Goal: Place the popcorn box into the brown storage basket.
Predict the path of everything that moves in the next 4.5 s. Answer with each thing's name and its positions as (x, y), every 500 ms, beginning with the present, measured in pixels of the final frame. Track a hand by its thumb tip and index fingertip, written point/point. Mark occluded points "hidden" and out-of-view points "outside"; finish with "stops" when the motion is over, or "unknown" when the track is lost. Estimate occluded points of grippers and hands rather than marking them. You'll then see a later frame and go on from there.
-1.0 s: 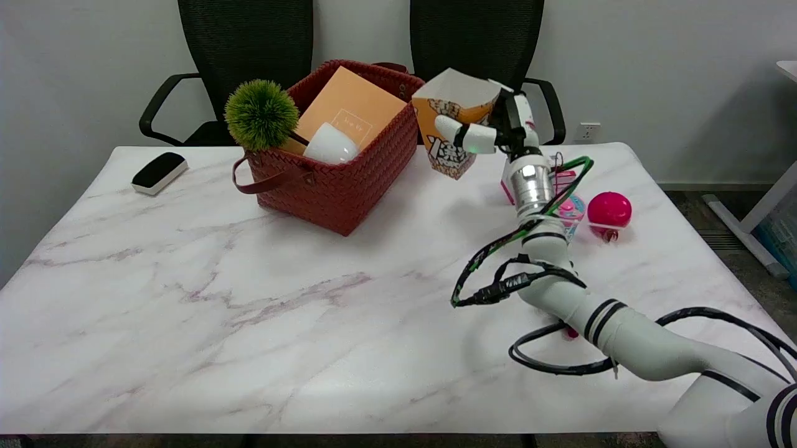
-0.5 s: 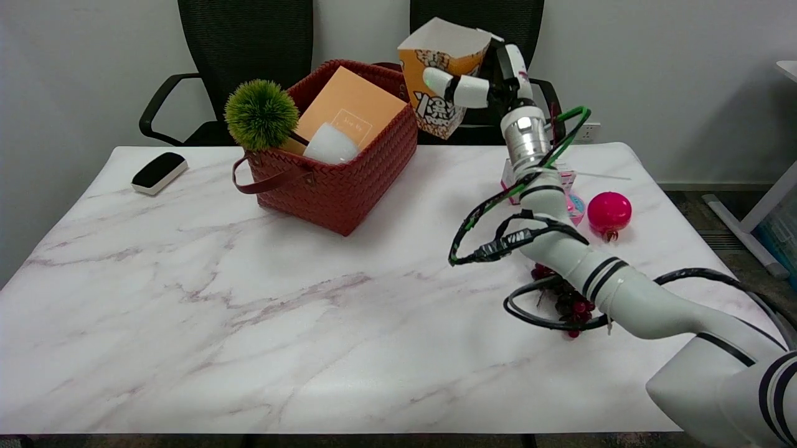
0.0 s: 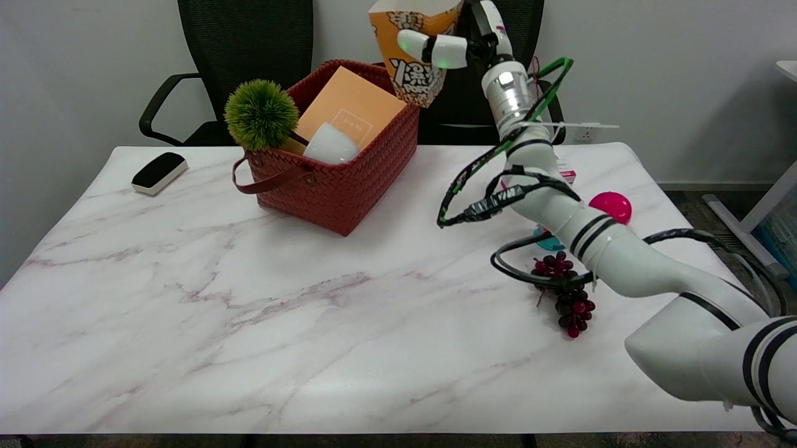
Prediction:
orange popcorn box: (416, 41) (371, 25) (337, 31) (329, 56) (334, 78) (339, 91) (346, 96) (365, 111) stops
white five-fingered robot hand: (400, 39)/(443, 3) (355, 20)/(394, 0) (316, 25)/(350, 0) (309, 53)/(336, 12) (312, 75)/(334, 31) (316, 85)/(333, 41) (321, 88)/(339, 35) (332, 88)/(362, 10) (345, 83)/(382, 0) (364, 70)/(400, 0)

